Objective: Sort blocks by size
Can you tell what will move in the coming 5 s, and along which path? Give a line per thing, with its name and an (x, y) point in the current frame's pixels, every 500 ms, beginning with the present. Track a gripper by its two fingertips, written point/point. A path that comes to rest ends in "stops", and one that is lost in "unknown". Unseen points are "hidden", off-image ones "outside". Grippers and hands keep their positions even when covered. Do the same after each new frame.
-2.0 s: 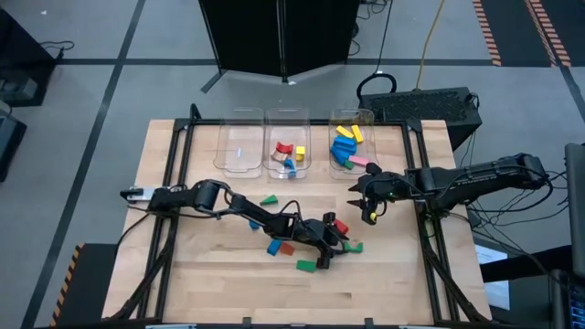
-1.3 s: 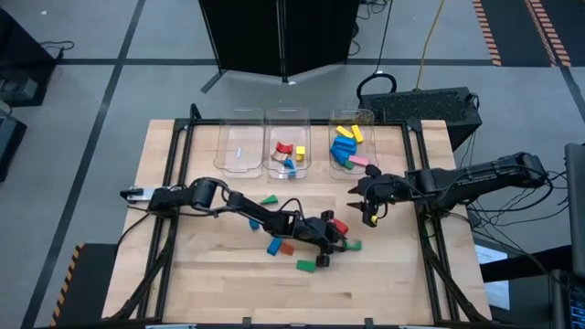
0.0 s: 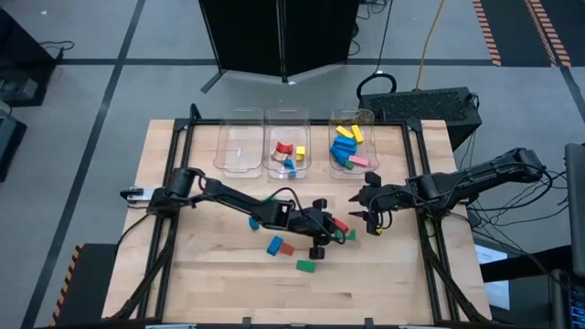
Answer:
green arch block: (346, 235) (333, 225) (316, 218) (302, 216) (299, 214) (302, 210) (306, 208) (310, 207) (308, 201) (306, 196) (295, 161)
robot's left gripper: (340, 229)/(339, 237) (328, 221)/(328, 229) (309, 214)/(310, 222) (296, 214)/(298, 221) (293, 212)/(296, 218) (296, 208)/(298, 214) (301, 203)/(303, 208) (303, 206)/(305, 211) (303, 203)/(305, 211) (291, 189)/(293, 202) (268, 191)/(274, 206)
robot's right gripper: (349, 213)/(349, 202) (346, 223)/(344, 212) (343, 224)/(341, 213) (322, 220)/(320, 208) (318, 207)/(318, 197) (317, 219)/(316, 202) (313, 214)/(313, 199) (312, 208)/(312, 198) (312, 209)/(312, 201) (311, 199)/(311, 191) (298, 167)/(300, 159)

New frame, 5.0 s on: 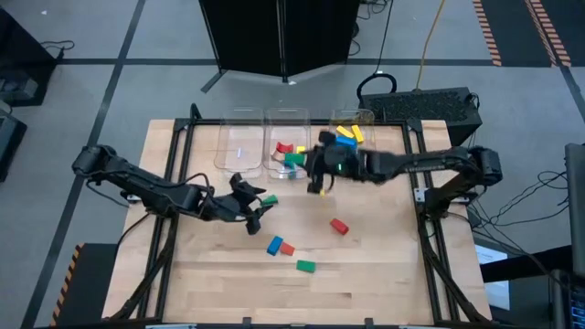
green arch block: (294, 158) (283, 145) (283, 156) (282, 166) stops
robot's left gripper: (267, 191)/(273, 206) (260, 195)/(266, 210) (261, 197)/(267, 212) (264, 203)/(269, 218) (272, 213)/(275, 229) (271, 219)/(273, 235) (257, 221)/(260, 236) (254, 208)/(259, 223) (247, 210)/(254, 227) (245, 203)/(255, 221) (247, 204)/(259, 219)
robot's right gripper: (298, 163)/(300, 155) (286, 150)/(287, 144) (284, 160)/(286, 153) (288, 161)/(290, 151) (306, 162)/(306, 151) (322, 175)/(322, 163) (321, 202)/(320, 190) (316, 222)/(316, 210) (313, 230)/(312, 218) stops

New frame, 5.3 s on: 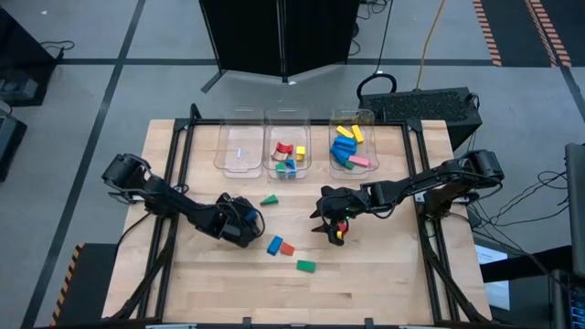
blue rectangular block: (250, 216) (249, 208) (247, 193) (245, 173) (239, 151) (240, 142) (244, 143) (244, 149) stops
robot's left gripper: (247, 204)/(256, 215) (248, 204)/(253, 209) (248, 190)/(253, 196) (247, 168)/(252, 174) (242, 146)/(247, 151) (245, 138)/(250, 142) (244, 142)/(249, 146) (242, 137)/(253, 145) (245, 131)/(255, 142) (261, 174)/(266, 191) (263, 196)/(269, 212)

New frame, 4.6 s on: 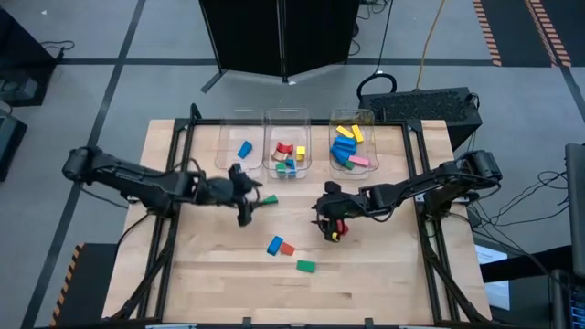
green triangular block: (270, 200) (270, 200) (270, 200) (270, 200) (271, 200) (267, 193) (255, 175) (242, 153) (238, 143) hidden (234, 162)
robot's left gripper: (263, 184)/(267, 201) (263, 195)/(269, 211) (263, 194)/(268, 208) (267, 199)/(270, 207) (269, 201)/(270, 204) (266, 193)/(267, 196) (255, 174)/(257, 176) (240, 151)/(242, 153) (235, 145)/(236, 146) (236, 150)/(238, 152) (235, 142)/(242, 150)
robot's right gripper: (311, 221)/(312, 209) (308, 221)/(309, 209) (309, 221)/(309, 209) (309, 221)/(309, 209) (309, 221)/(310, 209) (309, 221)/(310, 209) (312, 222)/(313, 210) (322, 222)/(322, 210) (329, 224)/(329, 212) (341, 223)/(341, 211) (340, 227)/(342, 214)

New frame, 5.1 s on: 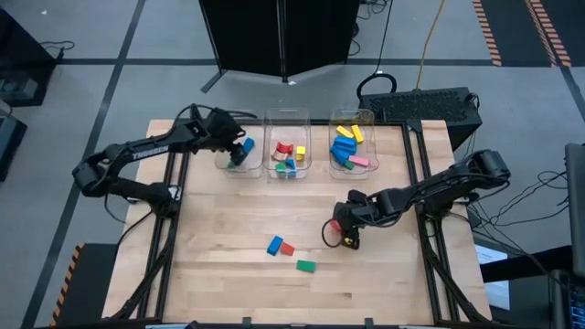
red rectangular block: (339, 226) (338, 225) (337, 223) (326, 227) (310, 235) (298, 235) (296, 235) (297, 235) (297, 236) (294, 218) (271, 173)
robot's left gripper: (237, 139)/(244, 148) (252, 145)/(258, 155) (266, 168)/(271, 181) (287, 196)/(288, 210) (293, 220)/(290, 235) (293, 228)/(289, 241) (294, 232)/(290, 241) (302, 235)/(297, 243) (301, 238)/(299, 241) (299, 223)/(298, 226) (274, 171)/(275, 174)
robot's right gripper: (339, 231)/(341, 217) (340, 229)/(345, 214) (340, 229)/(345, 218) (333, 228)/(334, 222) (314, 240)/(314, 233) (301, 241)/(300, 234) (299, 240)/(298, 232) (299, 239)/(298, 232) (300, 239)/(299, 232) (301, 239)/(299, 226) (314, 226)/(315, 210)

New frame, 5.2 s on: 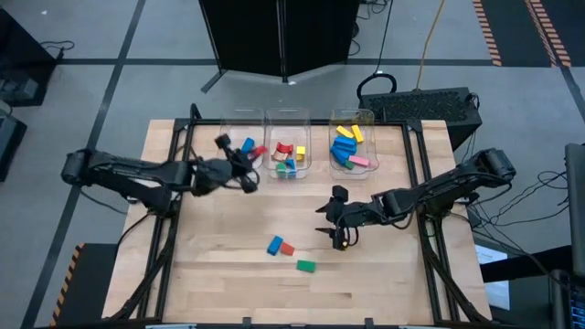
red rectangular block: (258, 152) (245, 139) (241, 141) hidden hidden hidden (236, 148) stops
robot's left gripper: (258, 151)/(260, 153) (243, 138)/(245, 140) (236, 140)/(238, 142) (236, 136)/(241, 140) (235, 134)/(242, 141) (252, 148)/(258, 158) (263, 208)/(266, 219) (270, 235)/(274, 245) (273, 245)/(278, 254) (277, 242)/(280, 253) (286, 244)/(283, 255)
robot's right gripper: (315, 228)/(316, 212) (315, 227)/(316, 211) (317, 226)/(318, 210) (317, 226)/(318, 210) (315, 226)/(317, 211) (295, 239)/(294, 224) (294, 246)/(293, 230) stops

